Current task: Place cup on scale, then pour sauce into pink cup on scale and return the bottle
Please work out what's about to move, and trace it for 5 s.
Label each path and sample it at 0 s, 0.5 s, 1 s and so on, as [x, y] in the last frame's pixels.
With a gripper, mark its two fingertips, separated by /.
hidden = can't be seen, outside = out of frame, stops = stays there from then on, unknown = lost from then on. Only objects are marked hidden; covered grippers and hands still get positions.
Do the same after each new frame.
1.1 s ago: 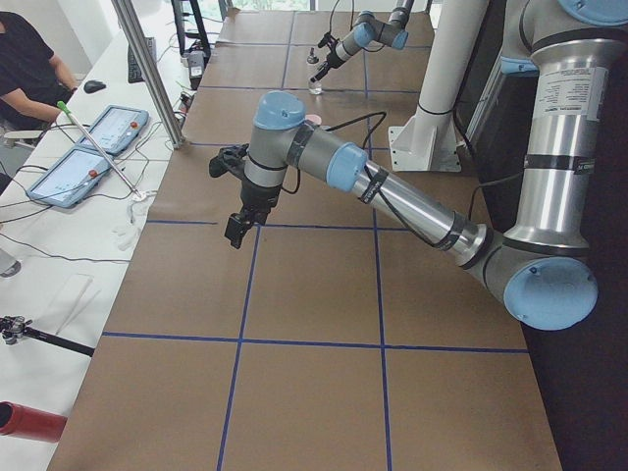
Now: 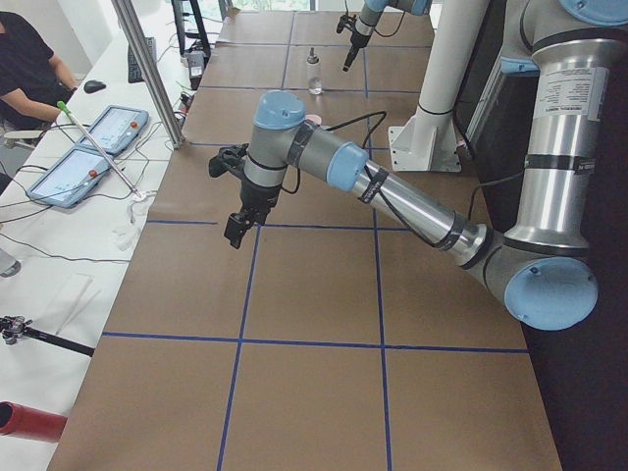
robot's left gripper: [235, 246]/[259, 225] [235, 246]/[259, 225] [236, 247]/[260, 226] [237, 248]/[260, 227] [240, 252]/[263, 231] [242, 268]/[264, 244] [243, 315]/[263, 285] [267, 348]/[283, 313] [273, 354]/[287, 319] stops
robot's right gripper: [346, 73]/[352, 61] [348, 58]/[353, 46] [331, 36]/[335, 24] [311, 16]/[312, 4] [300, 2]/outside [300, 7]/outside [301, 9]/[297, 0] [308, 14]/[305, 6] [313, 15]/[312, 8] stops

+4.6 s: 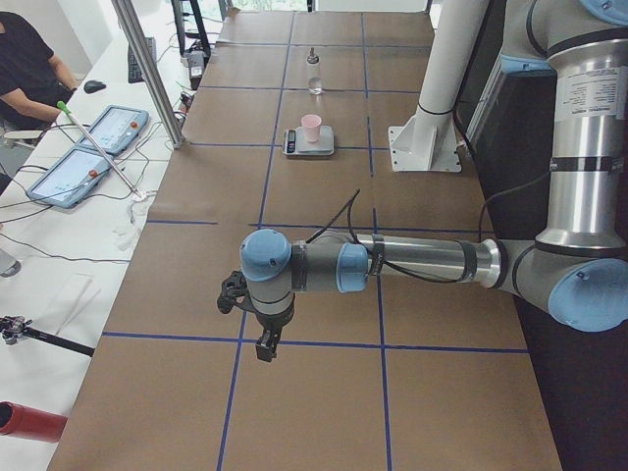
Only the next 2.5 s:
robot's left gripper: [272, 354]/[287, 319] [273, 352]/[284, 316] [272, 348]/[277, 312] stops

